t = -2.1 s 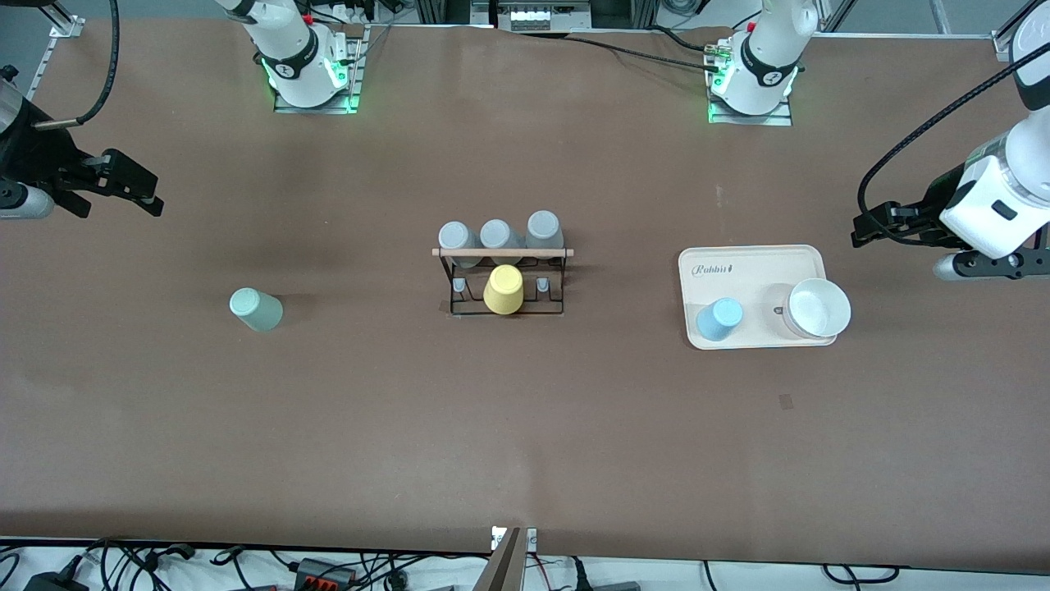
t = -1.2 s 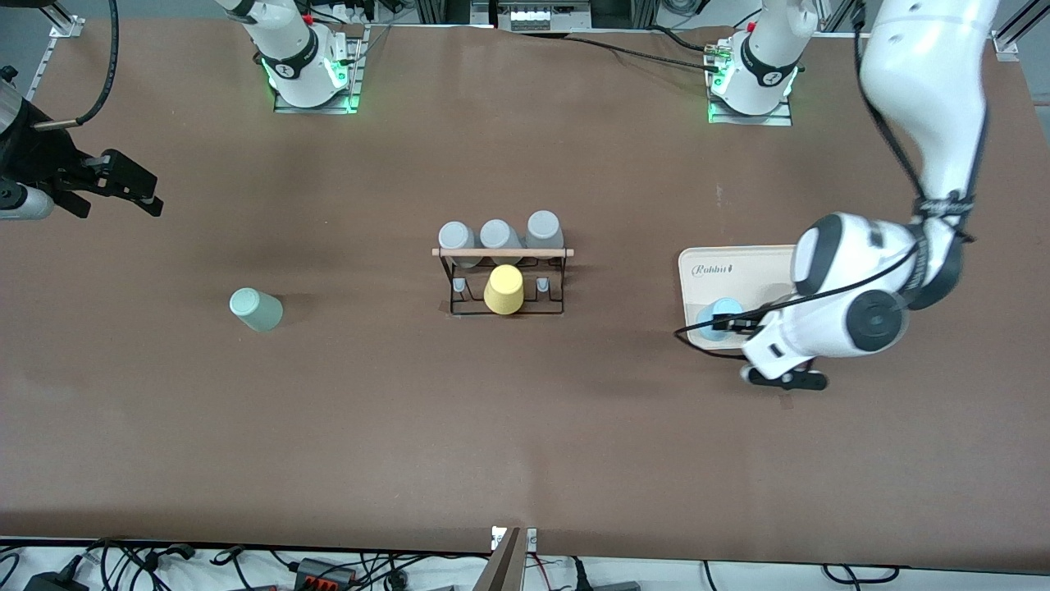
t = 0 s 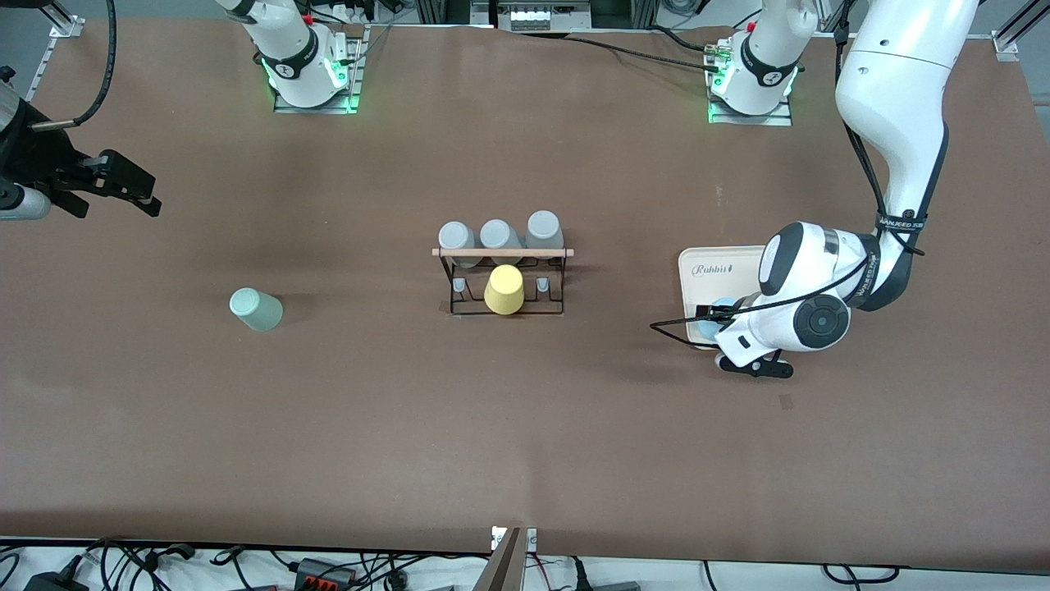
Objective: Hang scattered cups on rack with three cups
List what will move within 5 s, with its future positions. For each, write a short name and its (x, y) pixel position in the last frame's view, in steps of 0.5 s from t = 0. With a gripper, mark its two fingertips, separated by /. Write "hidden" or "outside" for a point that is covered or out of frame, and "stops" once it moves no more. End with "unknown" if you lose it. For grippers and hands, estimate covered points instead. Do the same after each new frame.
light blue cup: (719, 318) (711, 316) (687, 308) (628, 295) (585, 292) (559, 289) (546, 285) stops
robot's left gripper: (704, 314)/(748, 320) (711, 316)/(742, 319) (701, 304)/(733, 306) (617, 292)/(651, 286) (576, 296)/(606, 283) (549, 290)/(579, 277) (528, 283)/(559, 271) (538, 292)/(568, 282) (537, 292)/(571, 282) (641, 304)/(690, 284) (764, 255)/(822, 241)
robot's right gripper: (88, 211)/(154, 210) (86, 211)/(153, 211) (86, 211)/(153, 211) (86, 211)/(153, 211) (89, 213)/(154, 213) (84, 213)/(150, 214) (84, 213)/(150, 214) (84, 213)/(150, 214) (84, 214)/(150, 214) (82, 214)/(148, 214) (115, 251)/(172, 252)

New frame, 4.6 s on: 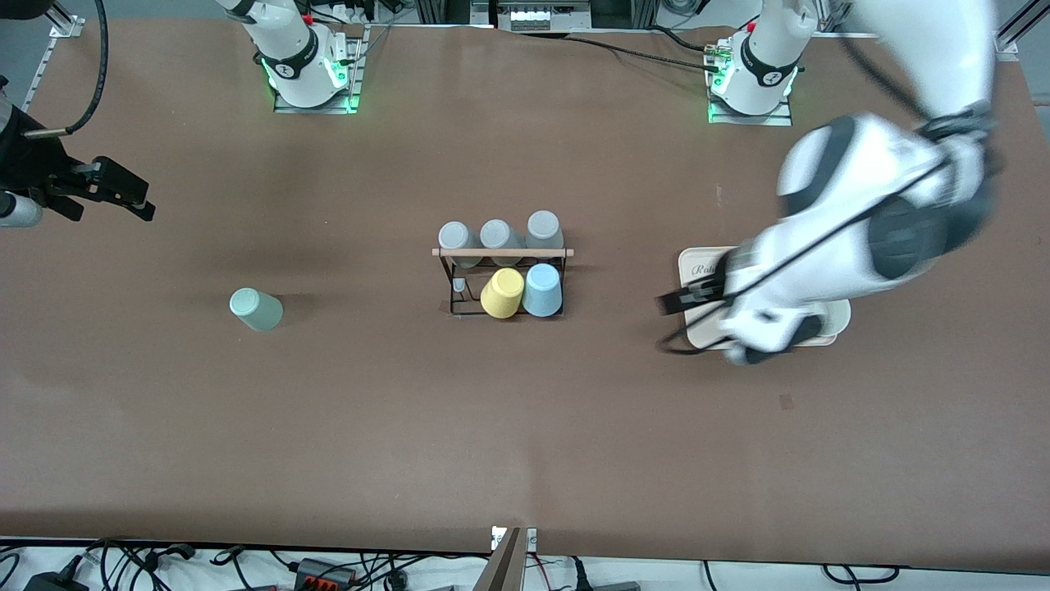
pale green cup: (256, 309) (256, 309) (256, 309) (256, 309) (256, 309) (258, 305) (262, 300) (322, 298) (398, 296) (448, 295) (459, 296)
robot's left gripper: (664, 301)/(714, 282) (765, 252)/(824, 238) (762, 229)/(820, 221) (802, 231)/(862, 222) (826, 236)/(891, 229) stops
robot's right gripper: (83, 215)/(149, 215) (123, 258)/(179, 259) (190, 290)/(236, 291) (218, 309)/(261, 307) (229, 305)/(272, 301) (236, 306)/(265, 303) (229, 299)/(261, 295) (292, 287)/(328, 286) (393, 285)/(429, 288) (429, 281)/(463, 285) (434, 288)/(468, 292)

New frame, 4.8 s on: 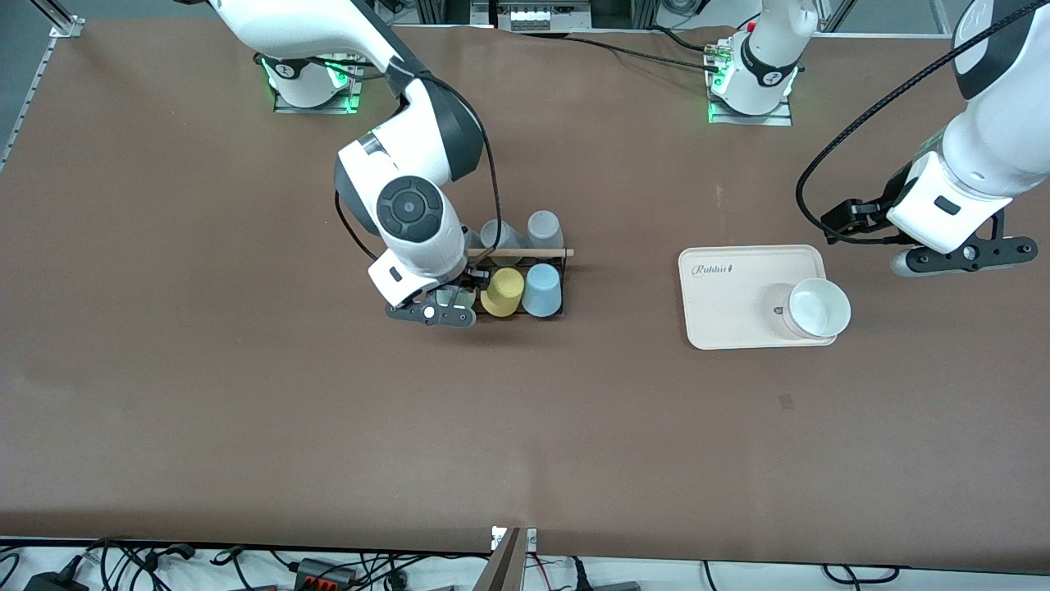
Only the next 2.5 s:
robot's right gripper: (434, 283)/(468, 287) (440, 292)/(473, 296) (443, 293)/(475, 297) (423, 302)/(472, 307) (234, 298)/(293, 309) (109, 245)/(175, 255)

